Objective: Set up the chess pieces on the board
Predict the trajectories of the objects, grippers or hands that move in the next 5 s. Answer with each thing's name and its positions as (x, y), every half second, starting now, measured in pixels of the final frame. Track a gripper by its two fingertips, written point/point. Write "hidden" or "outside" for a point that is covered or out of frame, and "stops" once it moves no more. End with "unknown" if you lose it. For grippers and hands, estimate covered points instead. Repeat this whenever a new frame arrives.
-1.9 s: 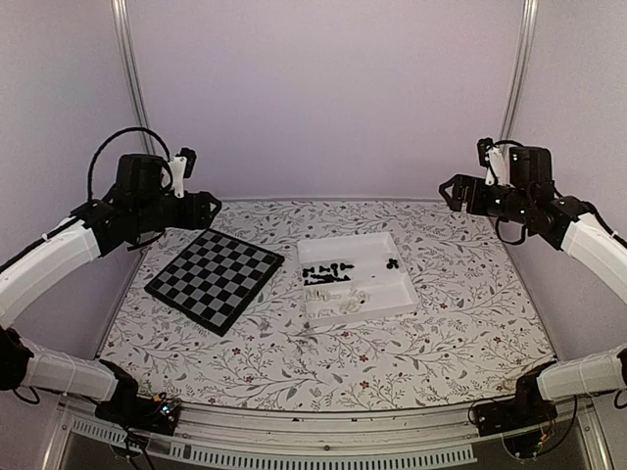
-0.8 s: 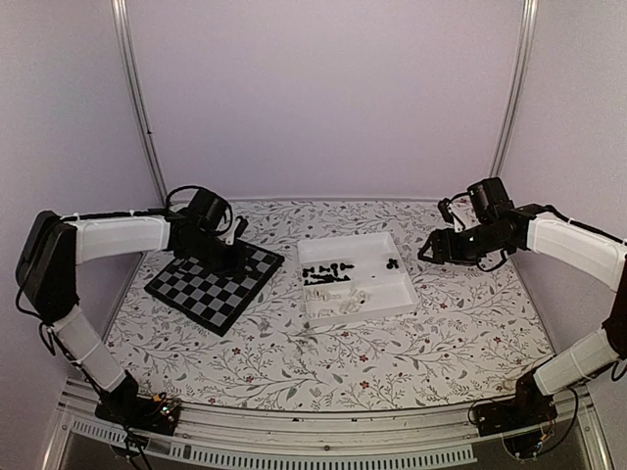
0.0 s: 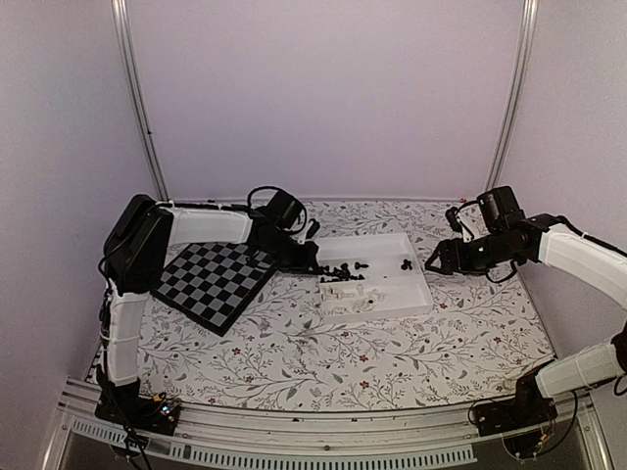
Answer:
black and grey chessboard: (215, 280) (215, 280) (215, 280) (215, 280) (221, 287) (263, 303) stops
robot's left gripper: (318, 272)/(318, 272) (233, 220)/(262, 212) (179, 242)/(207, 232) (174, 245)/(200, 235) (178, 266)/(201, 258) (204, 305)/(228, 303) (198, 268)/(224, 263) (226, 226)/(253, 224) (230, 243)/(259, 244) (235, 245)/(264, 247) (233, 243)/(262, 247)
robot's right gripper: (427, 266)/(449, 267) (427, 268)/(448, 269) (427, 271)/(448, 273) (429, 275)/(450, 279) (430, 279)/(451, 282) (427, 285)/(447, 289) (424, 271)/(444, 273) (396, 235)/(413, 233) (354, 287)/(364, 282) (353, 298)/(361, 293) (354, 300)/(360, 296)

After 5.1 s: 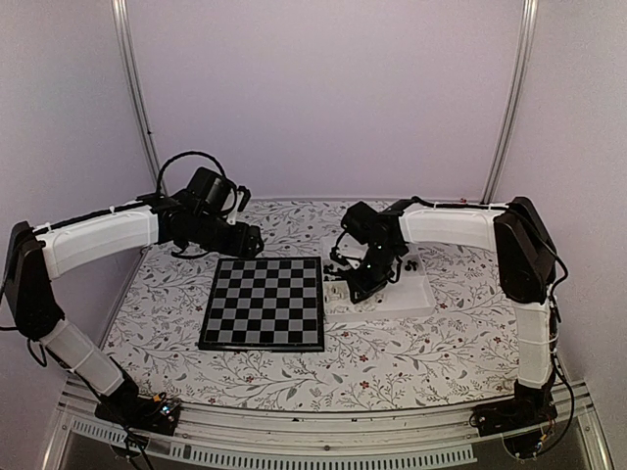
tall white chess piece: (358, 304) (355, 297) (334, 293) (296, 310) (284, 331) stops
robot's left gripper: (233, 242)/(262, 247) (231, 242)/(261, 247) (223, 250)/(253, 254) (203, 266)/(231, 264) (200, 268)/(228, 266) (198, 265)/(226, 264) (197, 265)/(225, 263) (196, 269)/(223, 266) (201, 270)/(226, 268) (229, 258)/(255, 255) (240, 249)/(265, 248)
robot's right gripper: (355, 300)/(360, 297) (359, 301)/(360, 300) (333, 277)/(335, 276) (290, 309)/(291, 308) (281, 329)/(283, 327) (278, 336)/(279, 334) (278, 334)/(280, 332) (273, 335)/(280, 328) (300, 321)/(310, 314) (356, 297)/(366, 292) (366, 292)/(375, 288)

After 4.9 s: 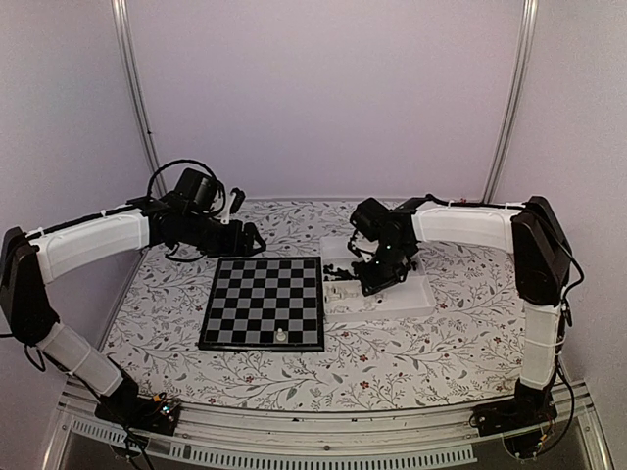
white chess piece: (365, 304) (365, 304) (363, 297) (348, 295) (308, 328) (308, 331) stops
robot's left gripper: (239, 249)/(265, 248) (240, 249)/(266, 248) (240, 250)/(266, 249) (239, 250)/(265, 250) (232, 259)/(258, 260) (228, 257)/(254, 259) (227, 258)/(254, 260) (227, 258)/(253, 260) (235, 250)/(260, 251) (248, 244)/(272, 244) (249, 242)/(274, 242)
robot's right gripper: (365, 293)/(375, 289) (362, 302)/(371, 298) (363, 293)/(366, 292) (345, 288)/(347, 287) (303, 321)/(305, 319) (304, 326)/(305, 324) (302, 328)/(306, 324) (306, 319)/(312, 314) (364, 293)/(369, 290) (383, 284)/(389, 281) (380, 286)/(386, 283)

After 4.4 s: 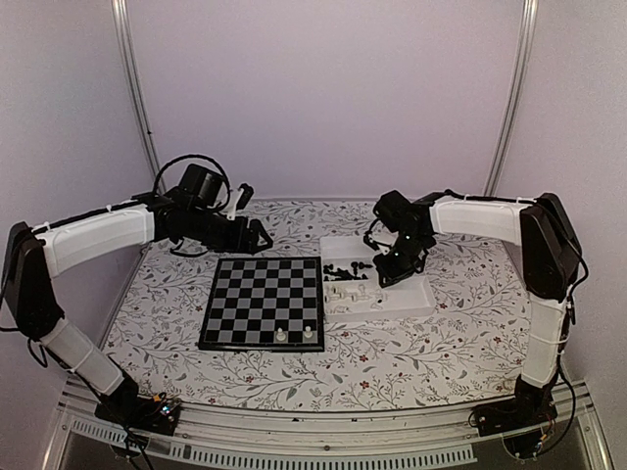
white pawn: (380, 295) (380, 295) (380, 295) (371, 297) (348, 303) (324, 308) (312, 317) (310, 321) (308, 324) (307, 326) (311, 323)
robot's left gripper: (247, 245)/(272, 245) (249, 242)/(274, 242) (248, 243)/(273, 242) (247, 248)/(272, 248) (247, 248)/(272, 248) (241, 249)/(266, 250) (232, 250)/(257, 251) (226, 251)/(251, 252) (223, 259)/(249, 260) stops
robot's right gripper: (382, 285)/(387, 283) (380, 285)/(386, 283) (381, 292)/(387, 289) (385, 296)/(388, 294) (386, 291)/(388, 290) (330, 300)/(332, 299) (314, 318)/(316, 317) (312, 320)/(313, 319) (309, 323)/(310, 322) (308, 326)/(310, 324) (314, 321)/(316, 320)

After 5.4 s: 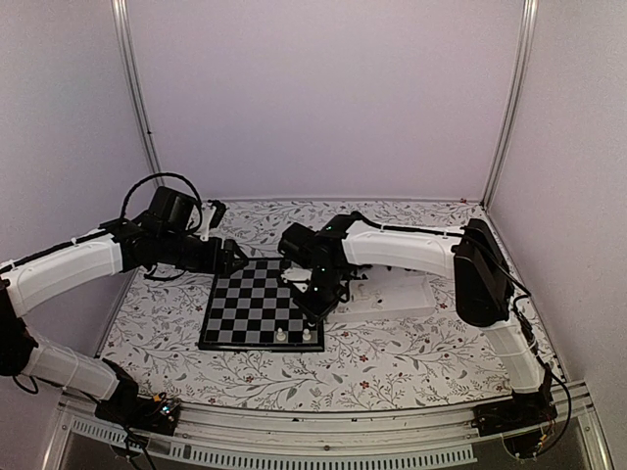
white pawn: (377, 302) (377, 302) (377, 302) (377, 302) (377, 302) (377, 302) (377, 302) (362, 294) (342, 283) (323, 276) (322, 277)
robot's left gripper: (222, 261)/(247, 261) (221, 261)/(247, 261) (226, 259)/(252, 258) (247, 253)/(271, 252) (257, 253)/(280, 253) (257, 253)/(281, 253) (257, 253)/(280, 253) (270, 250)/(291, 251) (297, 271)/(312, 267) (316, 275)/(323, 269) (321, 276)/(323, 273)
robot's right gripper: (313, 320)/(315, 318) (310, 325)/(319, 317) (326, 290)/(336, 284) (376, 291)/(382, 288) (375, 289)/(382, 286) (378, 299)/(386, 296) (381, 302)/(385, 300) (374, 294)/(378, 292) (345, 285)/(348, 282) (328, 283)/(331, 280) (325, 282)/(328, 279)

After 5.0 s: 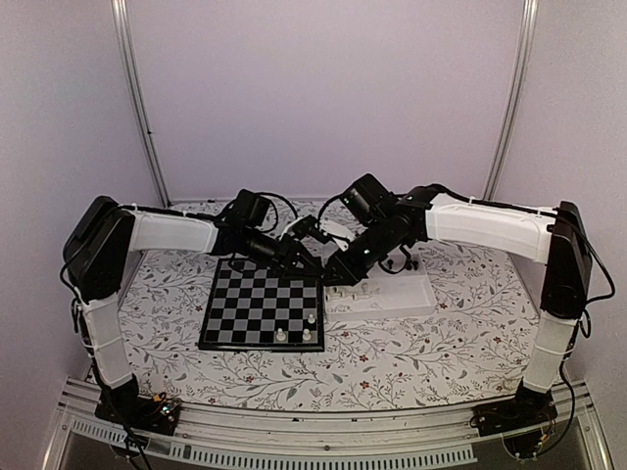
white pawn: (322, 277) (316, 270) (298, 284) (296, 309) (295, 316) stops
robot's left gripper: (321, 276)/(323, 272) (319, 274)/(320, 274) (297, 280)/(299, 282) (294, 305)/(296, 307) (298, 315)/(299, 317) (295, 318)/(298, 321) (291, 316)/(300, 326) (299, 293)/(307, 299) (312, 309)/(313, 309) (313, 312)/(314, 313) (310, 296)/(315, 299)
robot's right gripper: (325, 282)/(328, 279) (325, 295)/(333, 286) (343, 304)/(353, 297) (340, 309)/(350, 303) (341, 311)/(351, 305) (341, 313)/(352, 307) (341, 313)/(352, 307) (341, 313)/(352, 307) (341, 312)/(352, 307) (341, 312)/(352, 307) (359, 294)/(369, 291)

